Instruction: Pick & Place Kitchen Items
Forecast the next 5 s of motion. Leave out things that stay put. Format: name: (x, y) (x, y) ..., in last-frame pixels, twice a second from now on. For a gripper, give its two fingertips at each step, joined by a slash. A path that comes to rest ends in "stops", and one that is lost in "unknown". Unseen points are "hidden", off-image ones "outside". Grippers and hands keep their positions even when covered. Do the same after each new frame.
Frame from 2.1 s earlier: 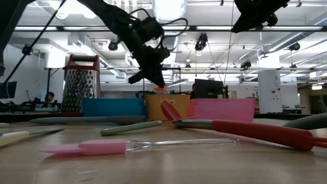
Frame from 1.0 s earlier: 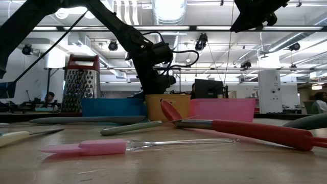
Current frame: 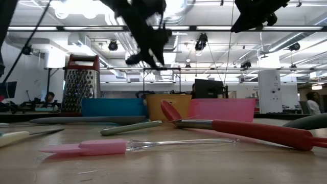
robot's left gripper: (162, 61)/(157, 66) outside outside outside (109, 24)/(108, 29) (99, 36)/(101, 37) (96, 39)/(97, 39) stops
robot's right gripper: (231, 32)/(234, 32) (232, 32)/(233, 32) (232, 32)/(233, 32) (228, 31)/(230, 31) (203, 20)/(202, 23) (182, 39)/(180, 41) (171, 73)/(164, 72) (166, 101)/(157, 99) (159, 113)/(151, 111) (160, 129)/(154, 126) (161, 125)/(160, 124)

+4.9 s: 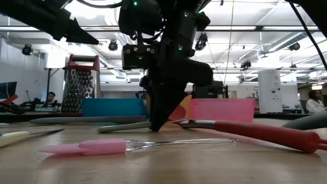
green-handled knife: (145, 125) (162, 75) (187, 15) (198, 4) (187, 9) (177, 14) (174, 9) (172, 8) (171, 10) (169, 12) (159, 8)
robot's left gripper: (97, 41)/(98, 41) (97, 41)/(98, 41) (99, 37)/(99, 37) (110, 4)/(109, 2) (129, 16)/(127, 14) (142, 17)/(139, 13) (157, 28)/(146, 12) (164, 24)/(151, 3) (172, 31)/(164, 15) (161, 32)/(160, 30) (164, 22)/(163, 20)
robot's right gripper: (158, 127)/(157, 126) (170, 85)/(169, 85) (180, 7)/(180, 7) outside (184, 7)/(183, 4) (174, 21)/(173, 18) (176, 11)/(174, 9) (174, 12)/(173, 9) (174, 14)/(173, 11) (178, 8)/(175, 1) outside

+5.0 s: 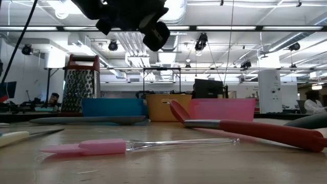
green-handled knife: (159, 8) (150, 5) (161, 2) hidden hidden (170, 6) (170, 6) (170, 6) (170, 6) (170, 7) (191, 2)
robot's left gripper: (164, 22)/(163, 20) (158, 10)/(156, 8) outside (170, 1)/outside (172, 0)/outside (181, 3)/(180, 2) (181, 2)/(180, 1) (181, 3)/(180, 2) (181, 4)/(180, 3) (181, 6)/(181, 5) (179, 17)/(178, 11)
robot's right gripper: outside outside outside (246, 15)/(246, 15) (233, 7)/(233, 7) outside outside outside outside outside outside

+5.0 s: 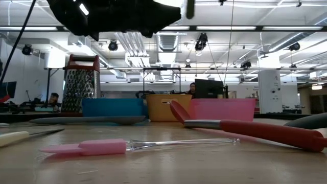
green-handled knife: (191, 2) (211, 13) (208, 31) (207, 58) (206, 86) (211, 97) hidden hidden hidden hidden hidden
robot's left gripper: (179, 17)/(178, 11) (158, 23)/(157, 19) (150, 30)/(152, 28) (144, 27)/(147, 25) (141, 29)/(143, 26) (141, 29)/(143, 27) (141, 29)/(143, 27) (141, 29)/(143, 27) (141, 30)/(143, 27) (140, 35)/(142, 32) (126, 54)/(126, 54)
robot's right gripper: outside (205, 17)/(206, 17) (205, 43)/(205, 43) (206, 67)/(207, 67) (209, 93)/(209, 93) (215, 105)/(215, 105) (226, 118)/(227, 118) (221, 115)/(224, 115) (216, 83)/(220, 84) (217, 41)/(218, 42) (222, 25)/(222, 25)

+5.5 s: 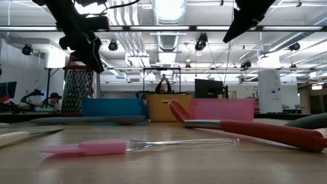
gray serving spoon: (89, 120) (89, 120) (89, 120) (89, 120) (89, 118) (92, 108) (108, 89) (124, 70) (137, 58) (135, 75) (130, 91)
robot's left gripper: (102, 70)/(100, 72) (103, 80)/(100, 82) (101, 102)/(96, 104) (97, 119)/(92, 121) (94, 126)/(92, 126) (98, 109)/(97, 109) (125, 68)/(124, 68) (142, 41)/(142, 41) (139, 57)/(140, 56) (136, 74)/(137, 74) (132, 92)/(133, 92)
robot's right gripper: (225, 42)/(225, 42) (207, 36)/(207, 36) (207, 35)/(207, 35) (207, 35)/(207, 35) stops

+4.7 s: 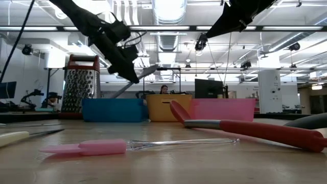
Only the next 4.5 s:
gray serving spoon: (134, 82) (128, 98) (125, 102) stops
robot's left gripper: (135, 82)/(136, 82) (130, 97)/(131, 97) (128, 102)/(131, 101) (134, 92)/(137, 90) (158, 43)/(159, 36) outside outside outside outside (94, 9)/(88, 2)

